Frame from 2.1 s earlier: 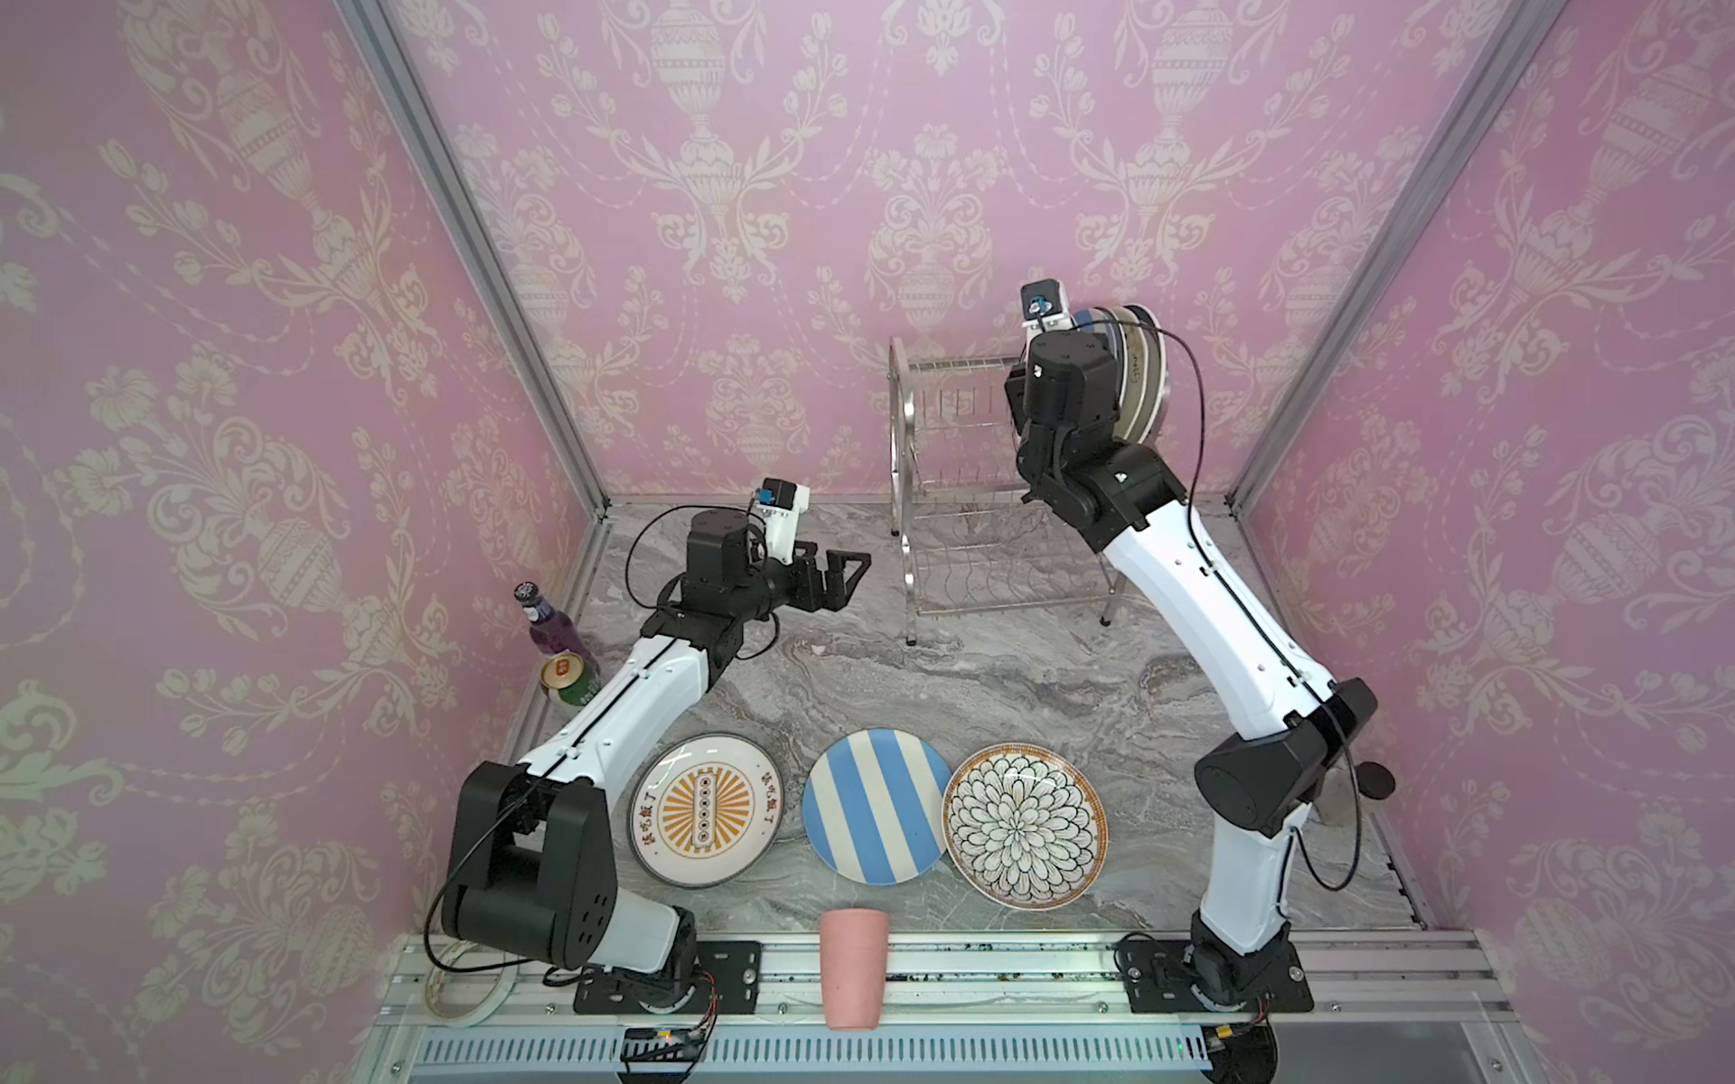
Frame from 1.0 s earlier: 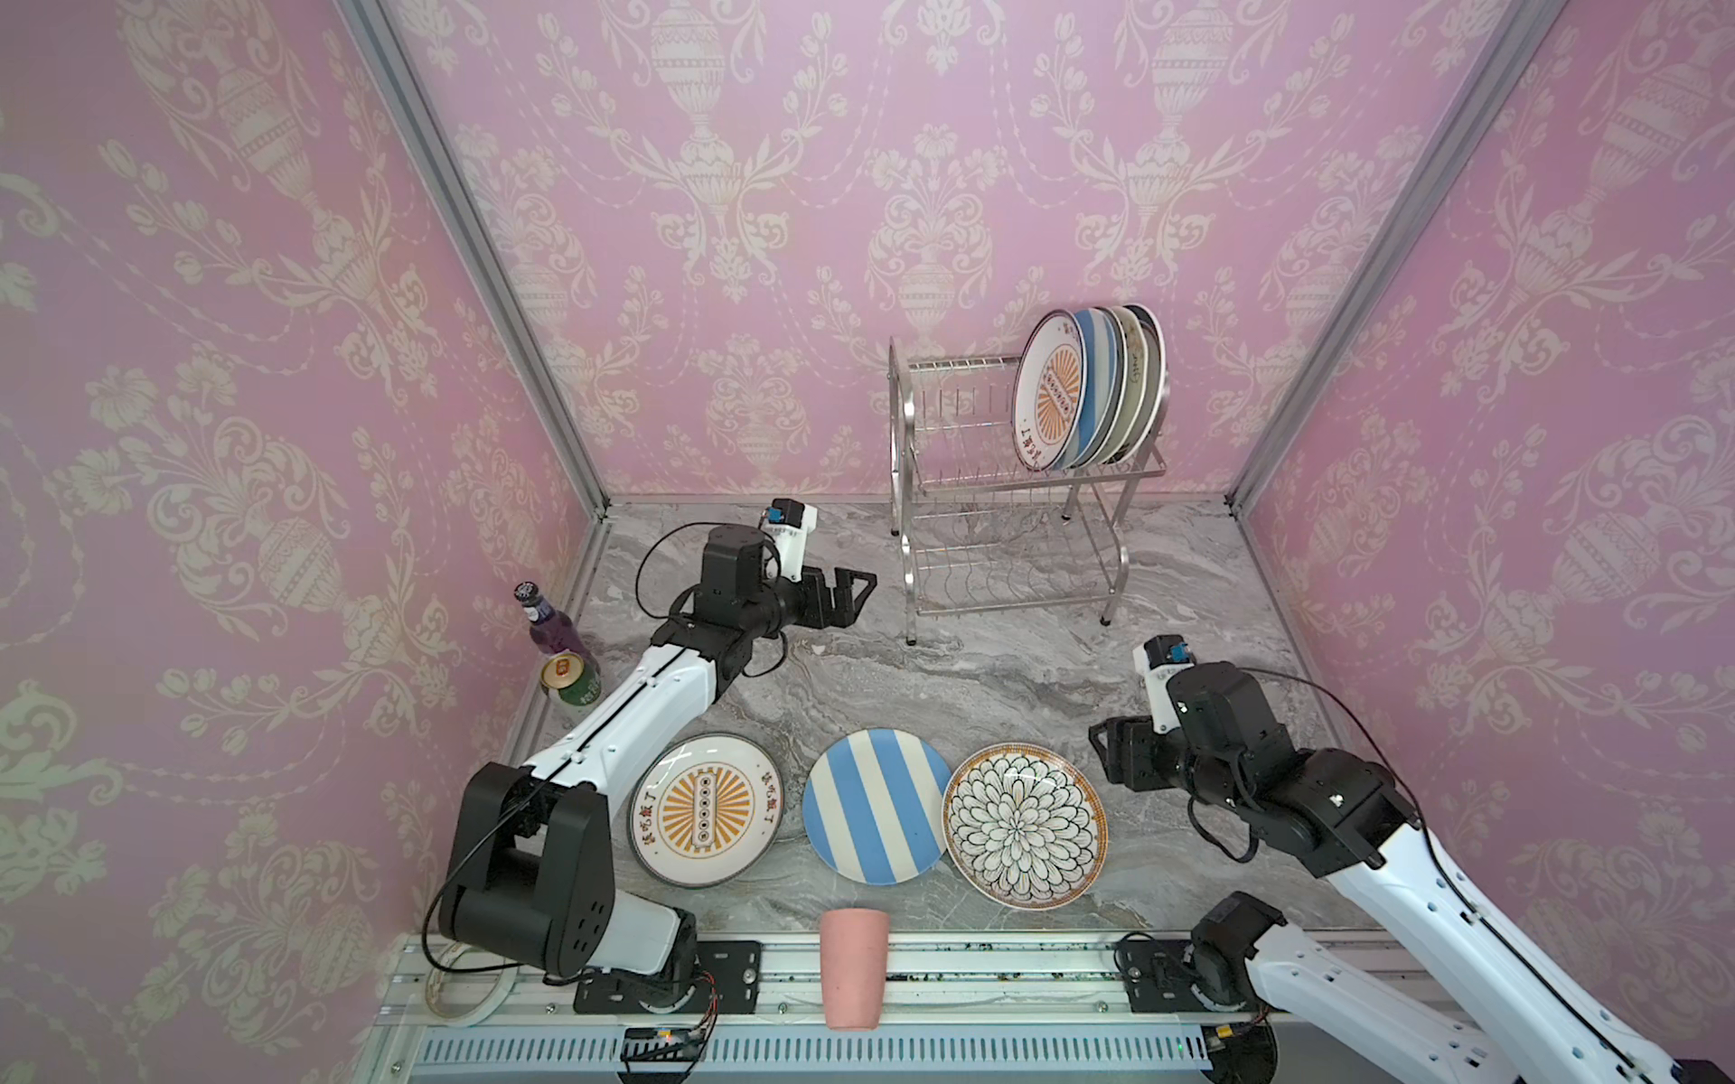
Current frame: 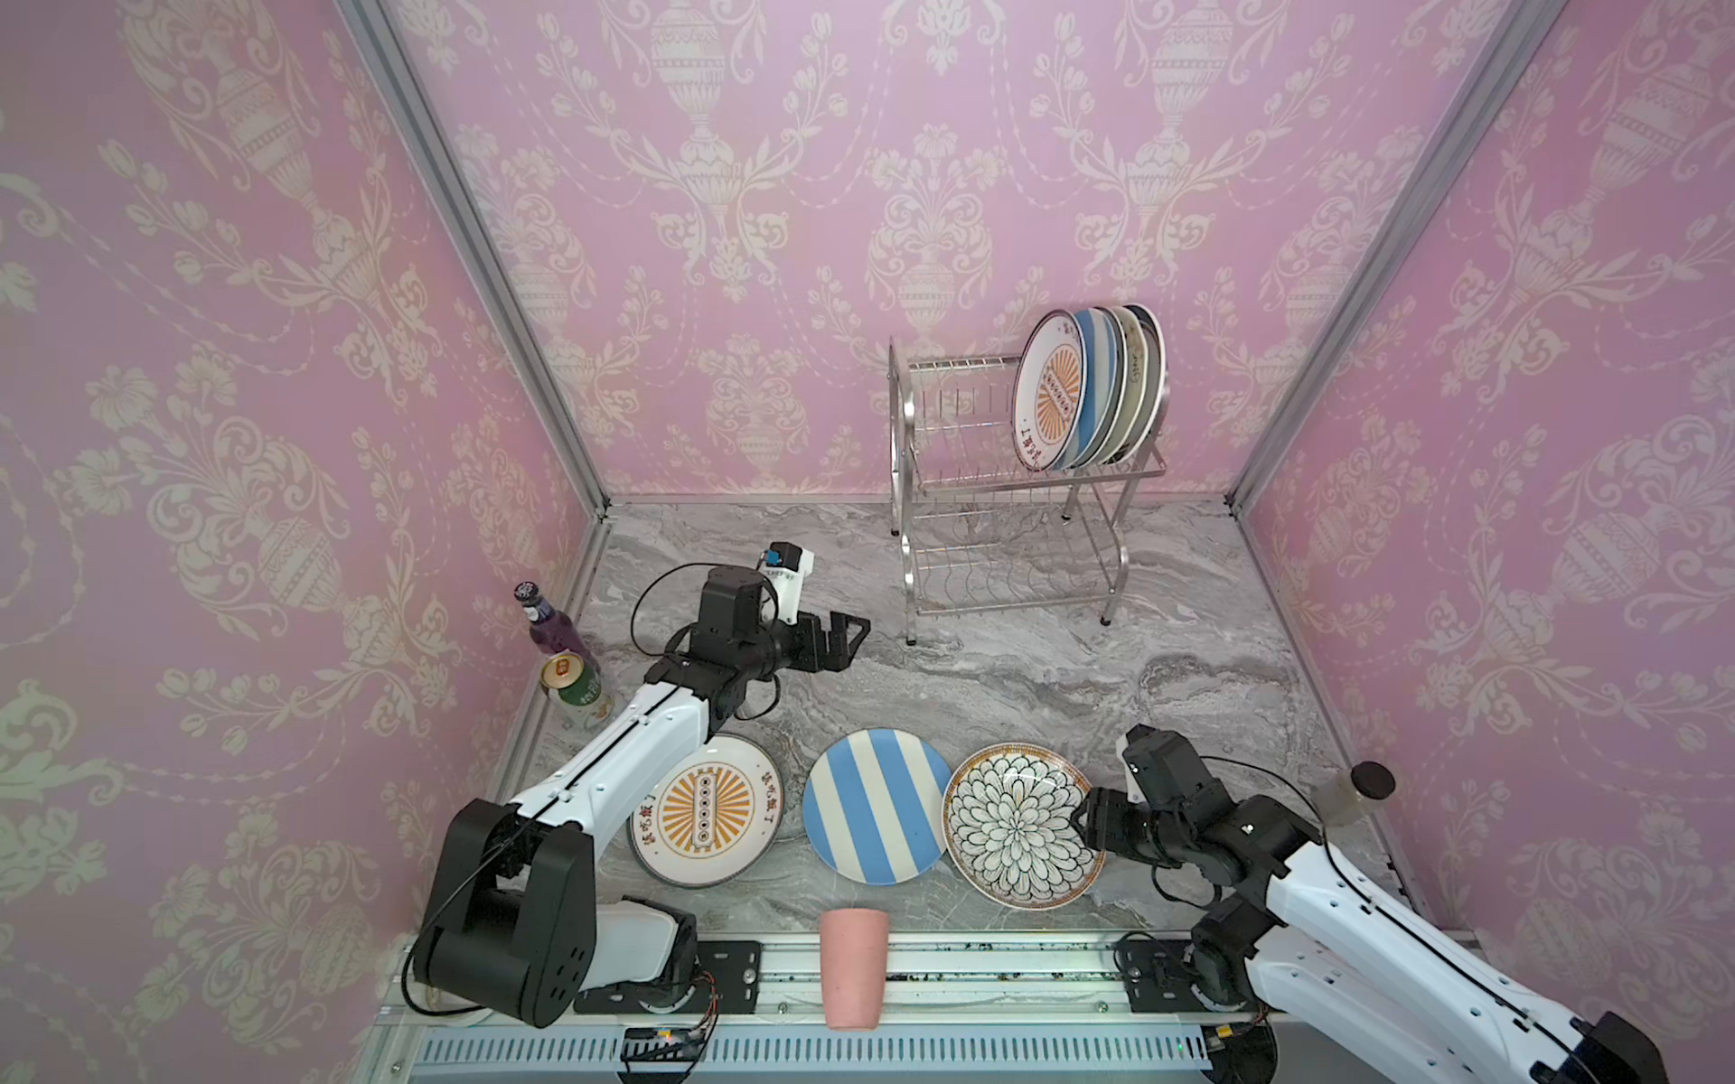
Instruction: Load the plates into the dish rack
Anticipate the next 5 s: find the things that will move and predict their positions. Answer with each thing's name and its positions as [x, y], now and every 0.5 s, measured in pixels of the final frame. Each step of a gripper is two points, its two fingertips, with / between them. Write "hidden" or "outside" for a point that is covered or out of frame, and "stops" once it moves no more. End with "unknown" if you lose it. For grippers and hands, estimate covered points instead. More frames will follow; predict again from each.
flower-patterned plate with orange rim: [1025, 824] [1023, 821] [1025, 811] [1027, 802] [1065, 764] [1071, 615] [1030, 469] [1038, 392] [1001, 346] [1025, 341] [1027, 362]
robot's left gripper: [814, 620]/[868, 627] [817, 609]/[871, 616] [819, 601]/[874, 609] [821, 598]/[874, 607] [824, 585]/[877, 597] [826, 544]/[882, 559] [822, 541]/[875, 553] [823, 552]/[875, 562] [825, 575]/[873, 581] stops
robot's right gripper: [1072, 820]/[1113, 831] [1072, 825]/[1097, 834] [1073, 819]/[1083, 822] [1093, 798]/[1099, 800] [1133, 753]/[1137, 754] [1145, 596]/[1150, 596] [1109, 439]/[1114, 438] [1103, 355]/[1109, 354] [1054, 316]/[1059, 314] [1065, 313]/[1069, 312] [1062, 328]/[1066, 326]

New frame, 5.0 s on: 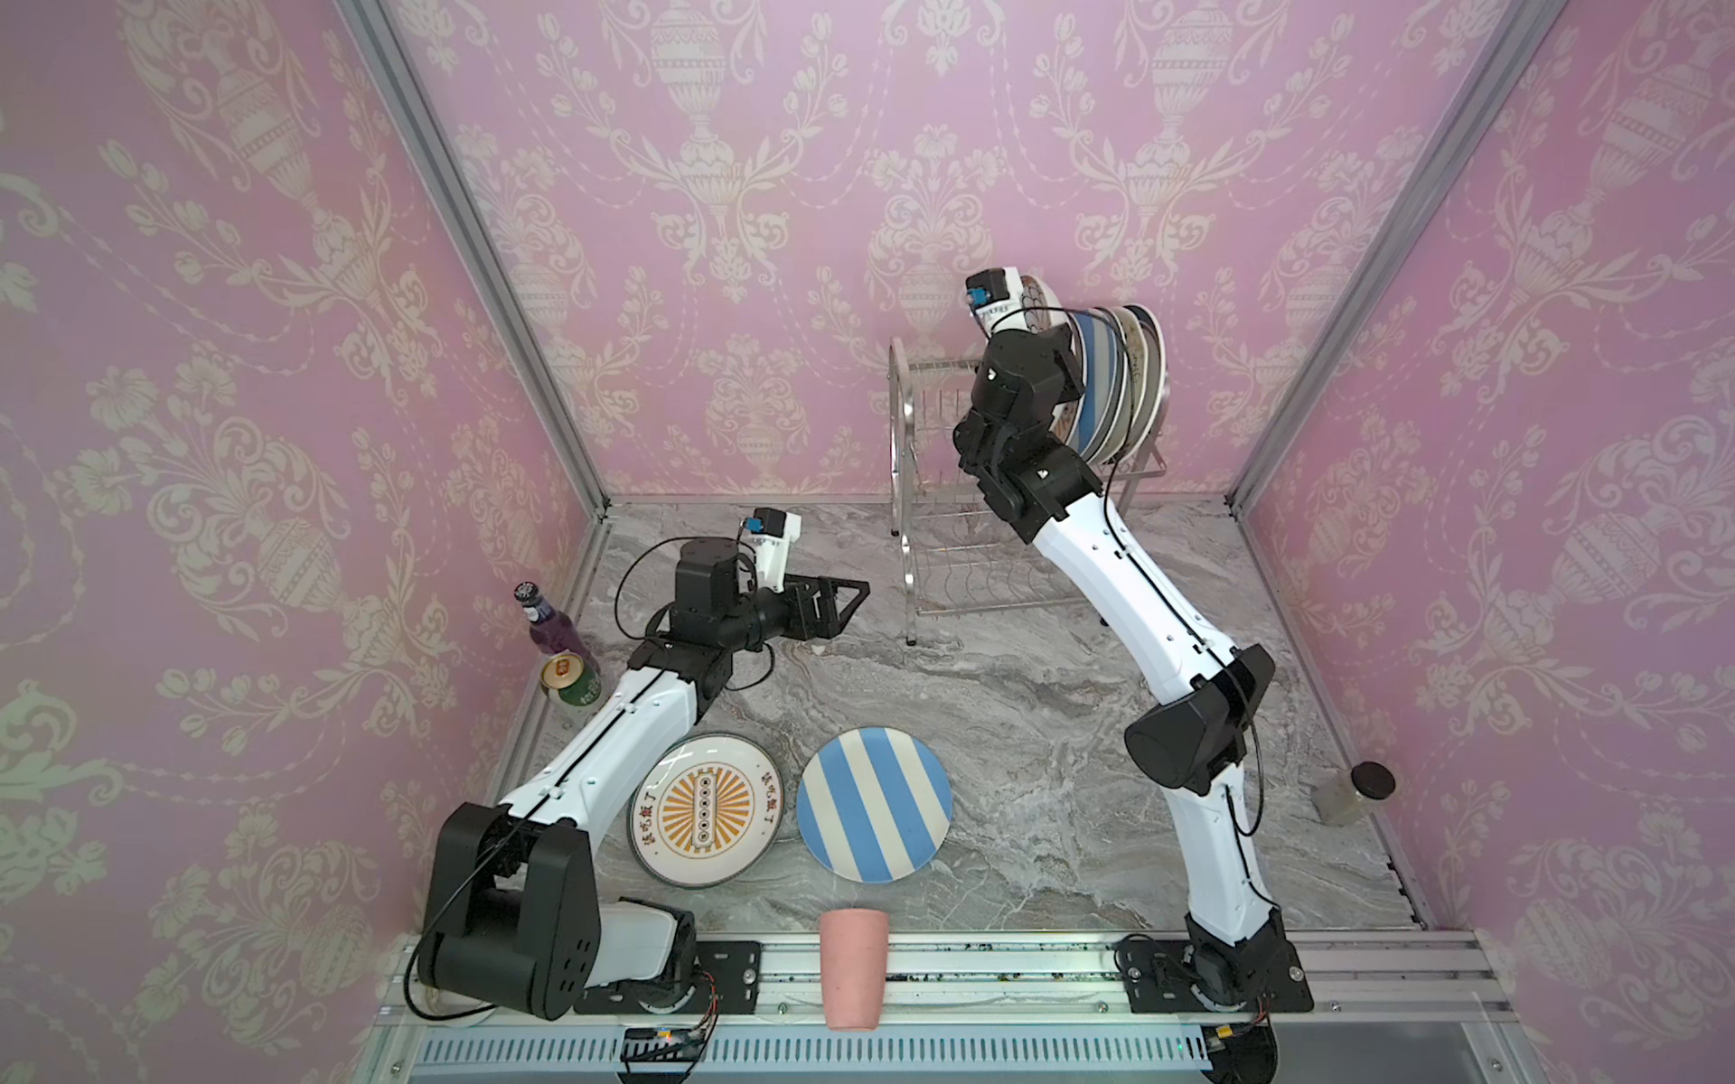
robot's left gripper: [819, 583]/[867, 588] [815, 582]/[862, 587] [809, 581]/[856, 584] [804, 578]/[851, 582] [786, 584]/[838, 585] [764, 588]/[821, 583] [753, 642]/[818, 637] [776, 731]/[840, 726] [796, 740]/[858, 736] [804, 752]/[865, 748] [815, 751]/[875, 750]
robot's right gripper: [1065, 328]/[1069, 327] [1058, 344]/[1063, 343] [1054, 349]/[1058, 347] [1031, 349]/[1052, 342] [998, 377]/[1052, 357] [1054, 474]/[1131, 450] [978, 735]/[1018, 727] [937, 827]/[971, 823] [922, 814]/[951, 816] [916, 800]/[941, 806] [914, 790]/[927, 796]

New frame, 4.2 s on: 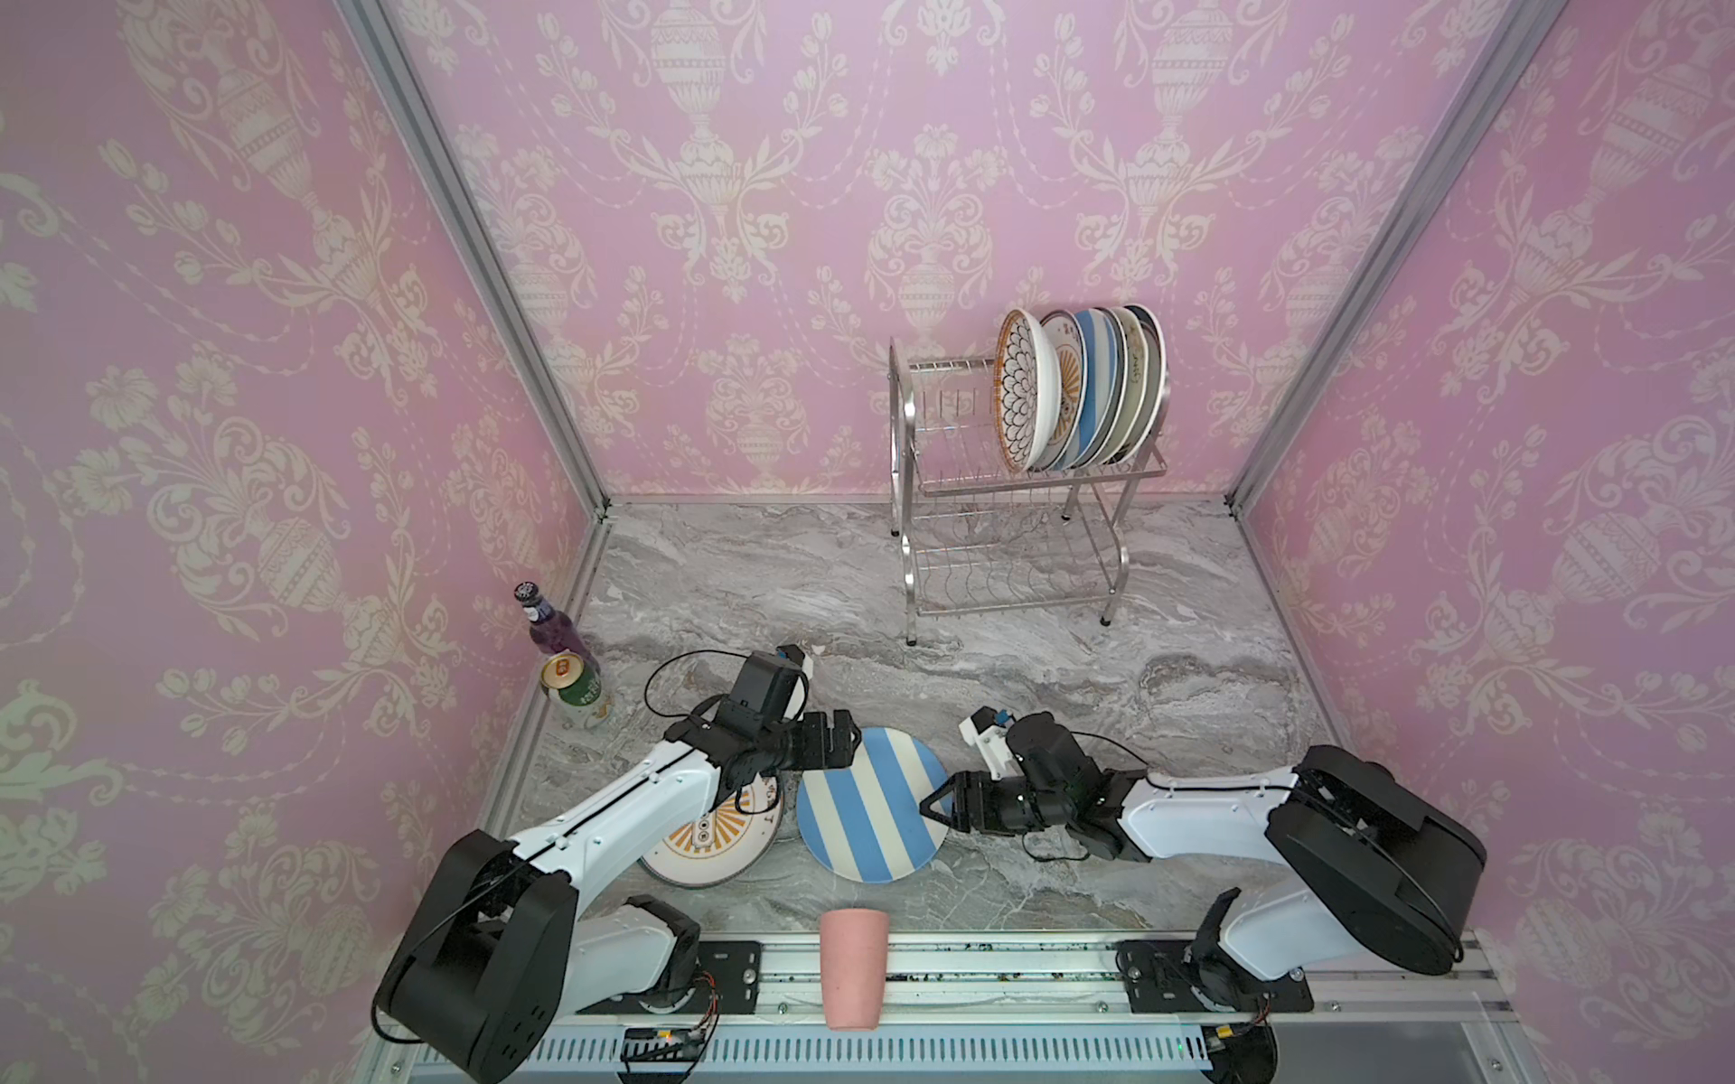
blue and white striped plate: [873, 805] [872, 801] [871, 798] [870, 794] [907, 718] [946, 637] [991, 513] [1007, 412] [996, 370] stops
robot's left gripper: [798, 743]/[859, 738] [806, 751]/[867, 748] [817, 748]/[876, 748] [831, 710]/[889, 712] [810, 649]/[870, 652] [768, 622]/[830, 621] [770, 617]/[832, 618] [769, 614]/[832, 615] [759, 615]/[822, 615] stops
robot's right gripper: [922, 810]/[949, 813] [914, 796]/[937, 803] [920, 790]/[928, 794] [932, 771]/[933, 772] [961, 710]/[962, 710] [1005, 618]/[1006, 617] [1053, 493]/[1056, 492] [1064, 375]/[1067, 374] [1019, 350]/[1021, 349] [1035, 351]/[1037, 350] [1032, 357]/[1034, 356]

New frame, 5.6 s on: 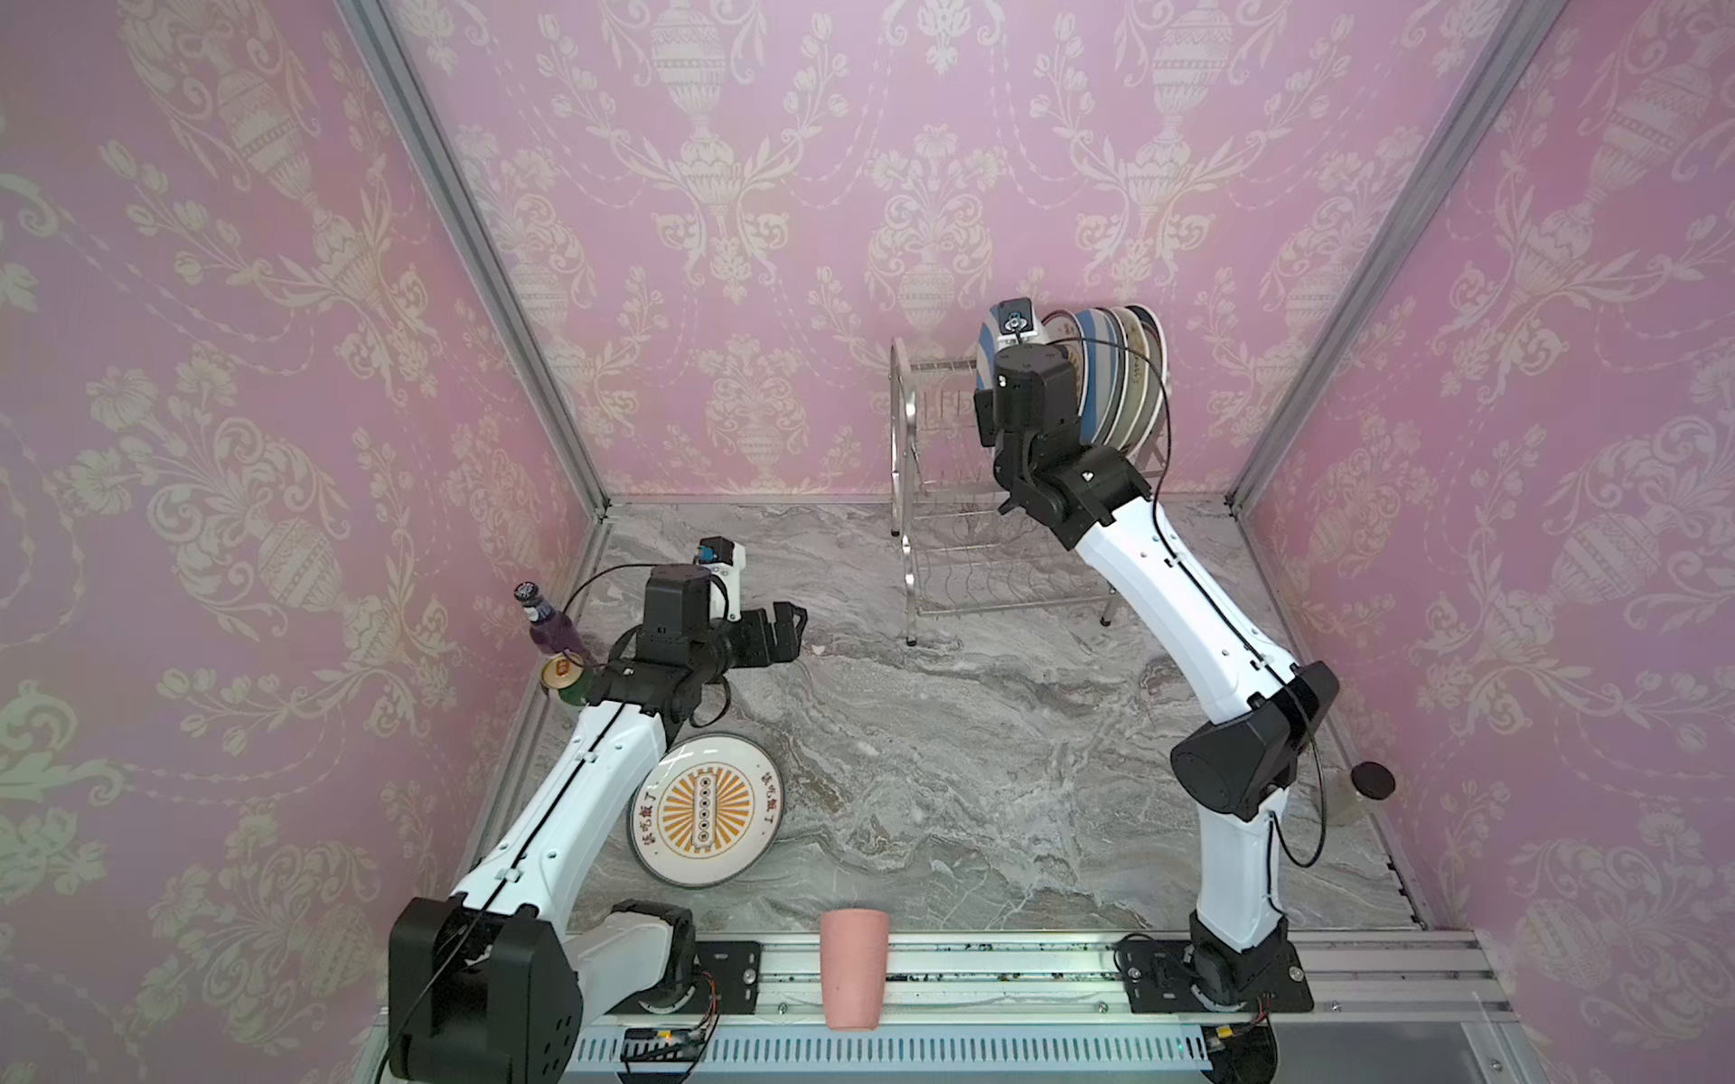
white plate with orange sunburst: [705, 808] [705, 808] [705, 808] [705, 808] [705, 808] [705, 808] [705, 808] [700, 810] [697, 812] [740, 776] [794, 730]
robot's left gripper: [741, 620]/[804, 616] [739, 622]/[802, 617] [722, 635]/[788, 627] [698, 647]/[765, 632] [670, 675]/[733, 647] [674, 671]/[736, 644] [669, 670]/[731, 642] [668, 671]/[731, 643] [668, 662]/[731, 636] [674, 656]/[736, 632] [684, 617]/[744, 597]
robot's right gripper: [1029, 372]/[1032, 371] [1009, 372]/[1033, 368] [988, 384]/[1037, 370] [843, 660]/[874, 635] [780, 762]/[807, 747] [759, 773]/[785, 761] [755, 781]/[780, 770] [746, 788]/[766, 778] [755, 780]/[762, 777] [763, 763]/[766, 762] [839, 700]/[841, 699]

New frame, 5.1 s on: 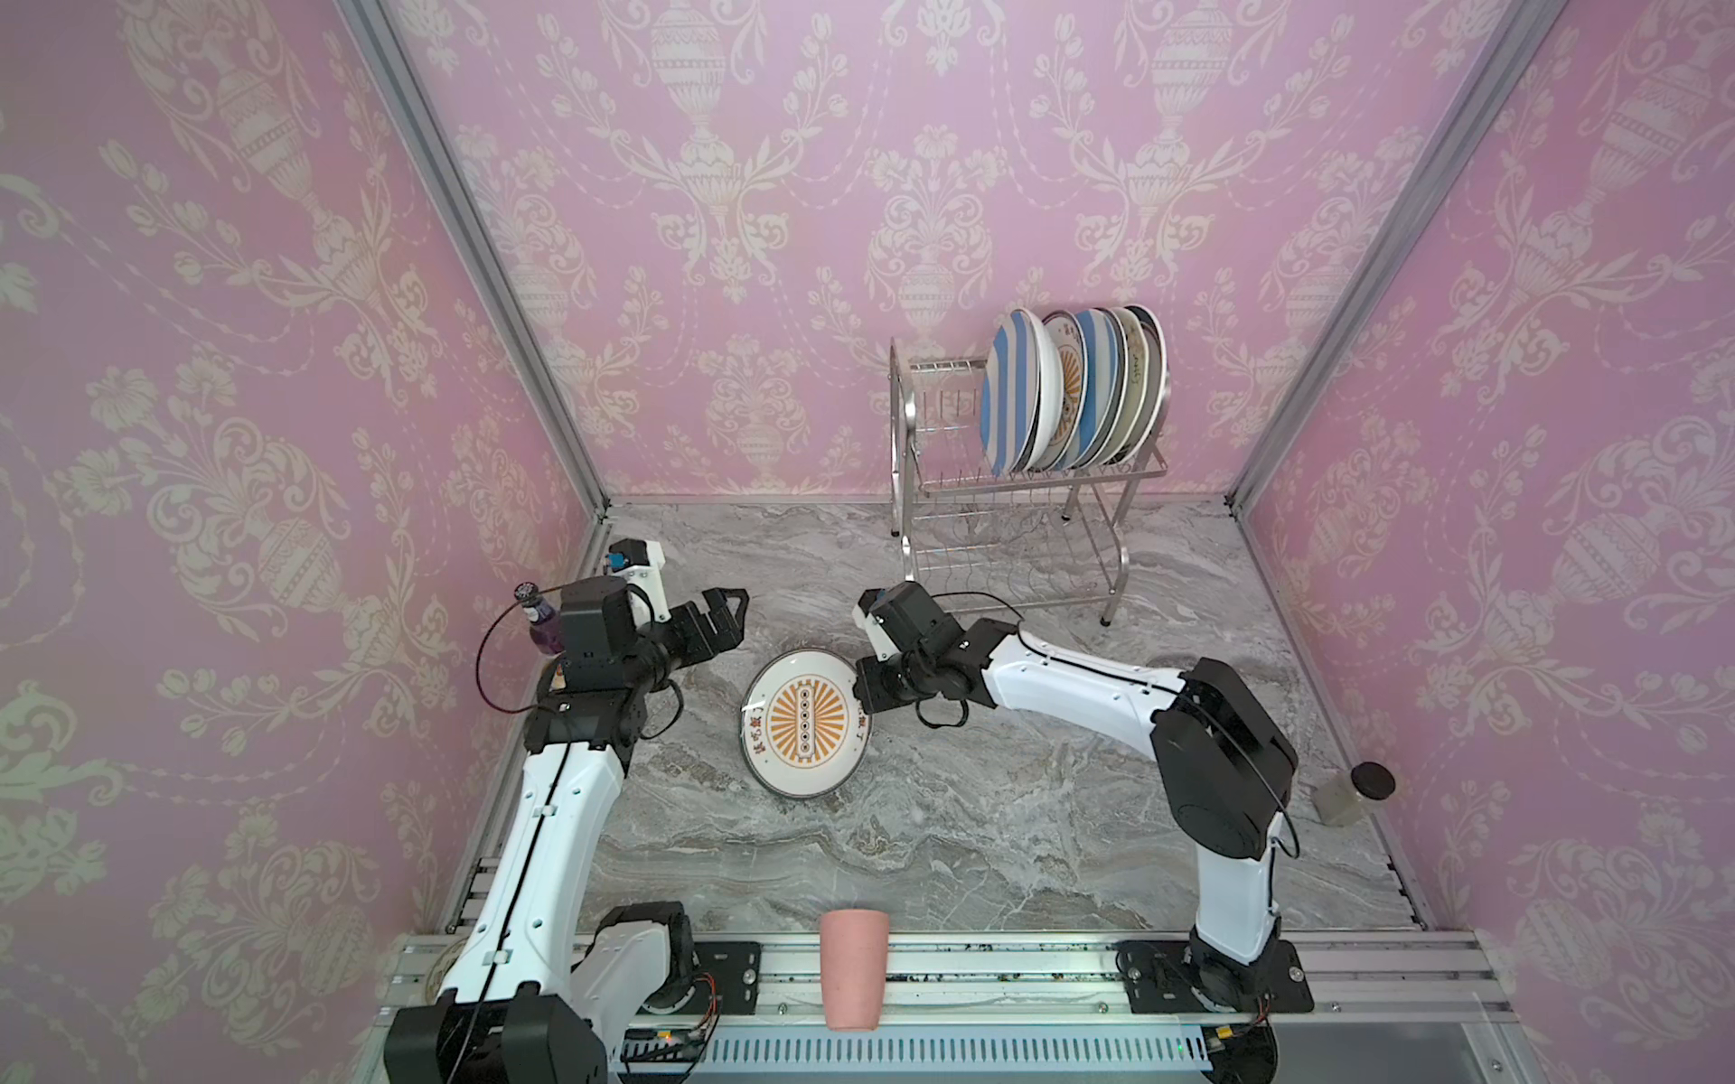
white plate with orange sunburst: [805, 721] [895, 640] [1015, 537] [1017, 420] [965, 371] [984, 363] [983, 371] [981, 379] [985, 389] stops
robot's left gripper: [686, 615]/[745, 595] [741, 600]/[799, 590] [768, 579]/[824, 573] [784, 585]/[839, 582] [794, 591]/[848, 596] [794, 593]/[848, 601] [791, 592]/[846, 603] [788, 592]/[844, 604] [788, 596]/[844, 610] [773, 595]/[832, 612] [737, 586]/[802, 594]
robot's right gripper: [855, 691]/[858, 690] [933, 630]/[936, 628] [1085, 523]/[1090, 521] [1079, 416]/[1085, 415] [1010, 357]/[1014, 356] [1020, 355]/[1024, 354] [1013, 360]/[1017, 359] [1012, 370]/[1016, 369] [1005, 385]/[1009, 385] [987, 390]/[1008, 387] [977, 390]/[1036, 375]

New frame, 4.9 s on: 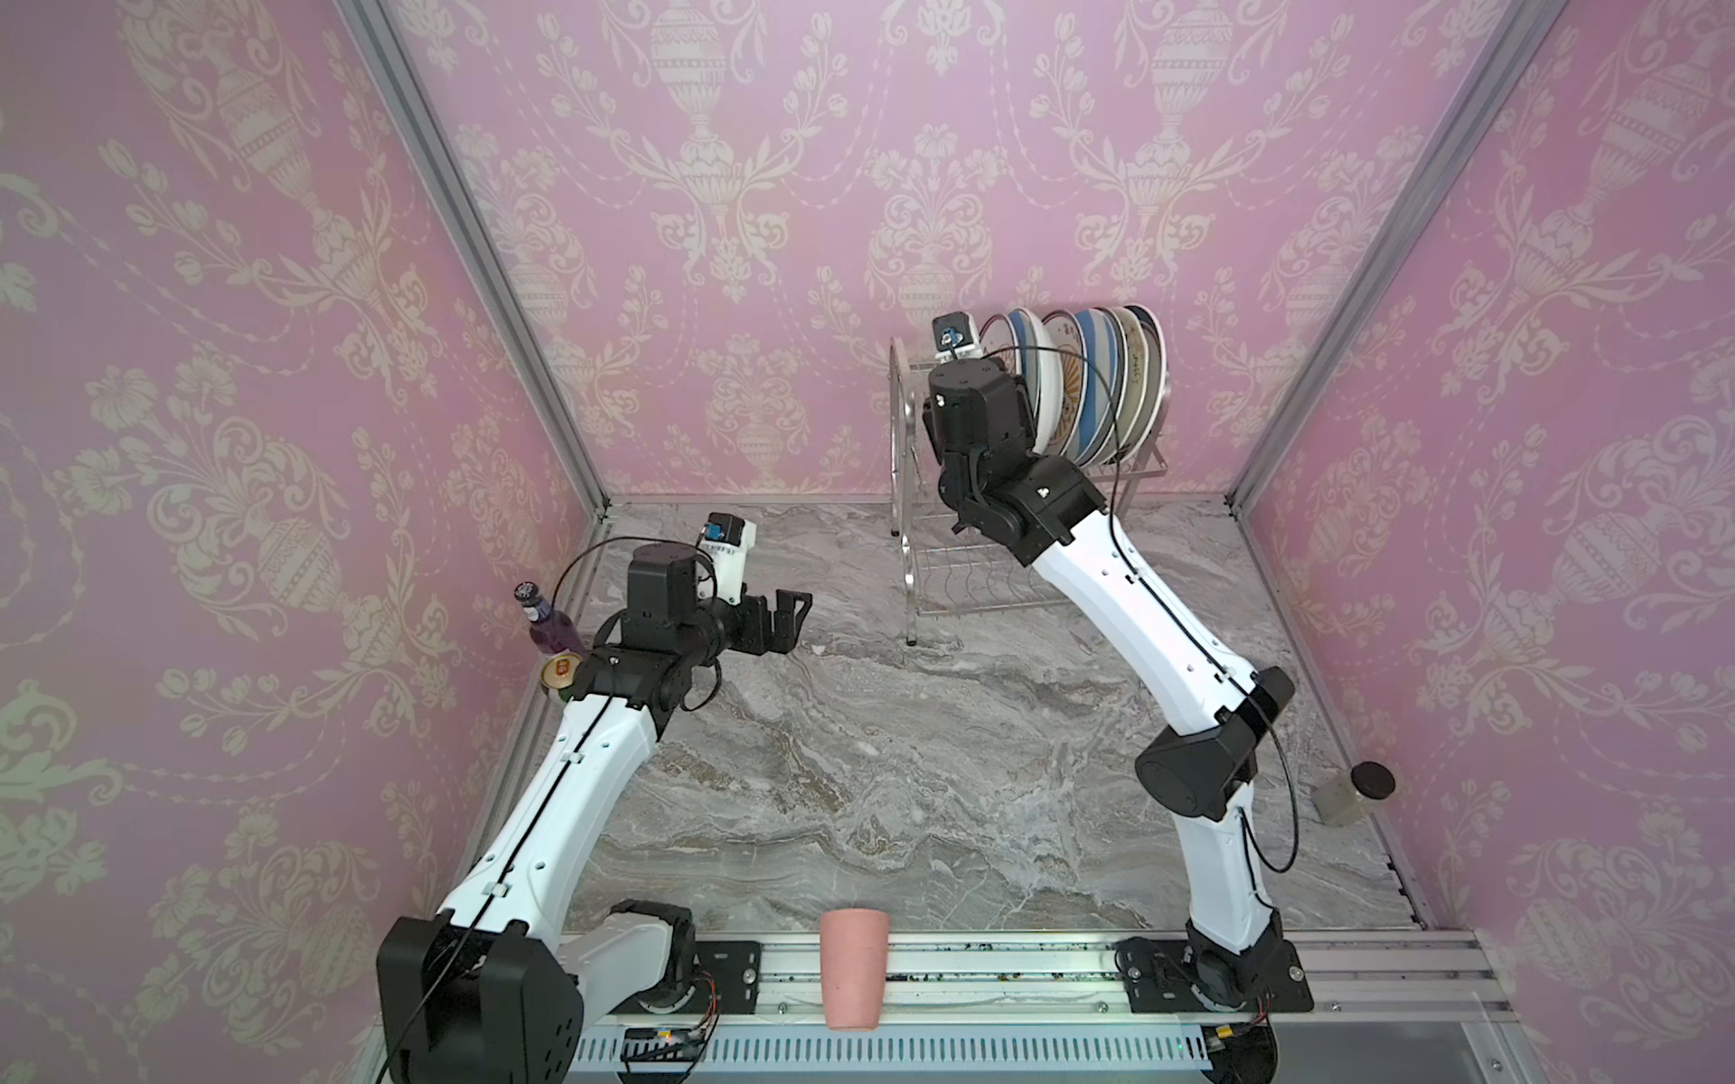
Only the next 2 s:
robot's left gripper: [745, 589]/[809, 600] [692, 604]/[763, 598] [620, 686]/[691, 668] [649, 659]/[717, 652] [668, 648]/[732, 645]
robot's right gripper: [964, 389]/[1014, 377] [1141, 499]/[1216, 495] [1128, 670]/[1199, 676] [1113, 649]/[1179, 654] [1109, 644]/[1174, 648]

